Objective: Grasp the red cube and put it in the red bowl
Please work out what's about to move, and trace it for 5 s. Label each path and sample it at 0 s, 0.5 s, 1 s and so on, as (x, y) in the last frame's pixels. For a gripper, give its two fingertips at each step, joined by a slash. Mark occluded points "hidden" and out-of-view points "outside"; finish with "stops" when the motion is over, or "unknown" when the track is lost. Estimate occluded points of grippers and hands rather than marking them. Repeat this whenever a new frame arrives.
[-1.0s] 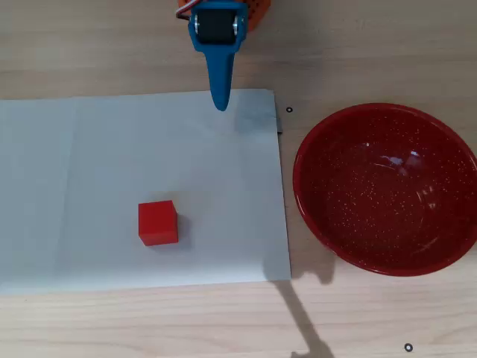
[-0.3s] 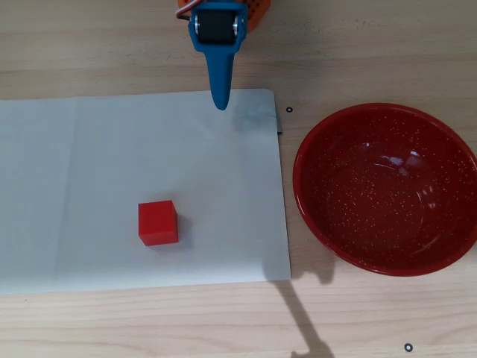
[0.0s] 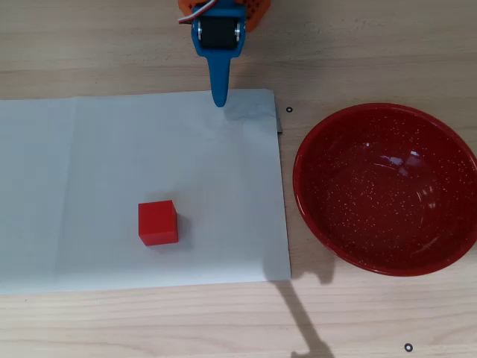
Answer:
red cube: (158, 222) (158, 222) (158, 222) (158, 222) (158, 222) (158, 222) (158, 222) (158, 222) (157, 219) (158, 191) (201, 133)
blue gripper: (220, 106)/(220, 101) (209, 73)/(209, 68) (168, 75)/(168, 71) (140, 160)/(141, 149) (144, 209)/(144, 177) (156, 245)/(153, 187) (165, 275)/(159, 198) (162, 284)/(157, 204) (164, 255)/(157, 202) (165, 218)/(159, 175) (214, 167)/(200, 117)

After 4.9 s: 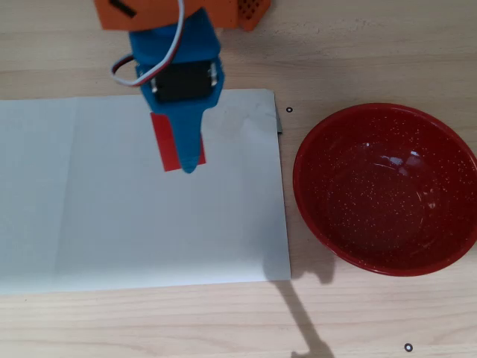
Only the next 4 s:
red cube: (177, 138) (296, 115) (388, 116) (375, 216) stops
blue gripper: (189, 172)/(178, 122) (314, 145)/(289, 101) (409, 123)/(377, 90) (388, 129)/(375, 121) (287, 51)/(284, 46) (226, 63)/(226, 58) (233, 101)/(232, 95) (235, 114)/(234, 108) (234, 110)/(233, 105)

